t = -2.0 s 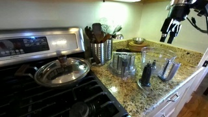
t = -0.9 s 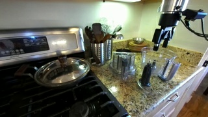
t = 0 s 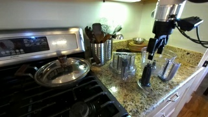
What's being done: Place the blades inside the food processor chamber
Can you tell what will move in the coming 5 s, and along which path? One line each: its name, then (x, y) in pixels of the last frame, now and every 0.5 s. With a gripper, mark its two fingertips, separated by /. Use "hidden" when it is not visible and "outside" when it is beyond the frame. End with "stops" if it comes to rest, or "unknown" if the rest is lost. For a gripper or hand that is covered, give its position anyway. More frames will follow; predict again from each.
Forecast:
black food processor blade: (146, 77) (146, 77) (146, 77) (146, 77) (146, 77) (146, 77) (146, 77) (147, 76) (150, 68) (155, 51) (157, 49)
gripper: (158, 53)/(150, 59) (155, 61)/(148, 67) (154, 61)/(148, 67) (153, 64)/(146, 70) (150, 66)/(144, 71) (150, 67)/(145, 71) (149, 68)/(146, 71) (149, 68)/(146, 71) (154, 61)/(152, 63) (159, 41)/(156, 43) (164, 30)/(160, 32)

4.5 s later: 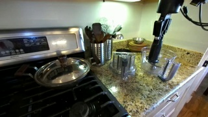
black food processor blade: (155, 51) (157, 49) (159, 47) (159, 47) (157, 51) (155, 55) (154, 59) (155, 60) (155, 60) stops
gripper: (158, 42)/(155, 44) (163, 31)/(160, 32) (165, 33)/(162, 35) (162, 39)/(159, 41) (159, 43)/(156, 45) (158, 47)/(155, 49) (157, 51)/(154, 53) (157, 51)/(154, 53) (158, 51)/(154, 53) (160, 53)/(157, 55) (163, 55)/(157, 57)

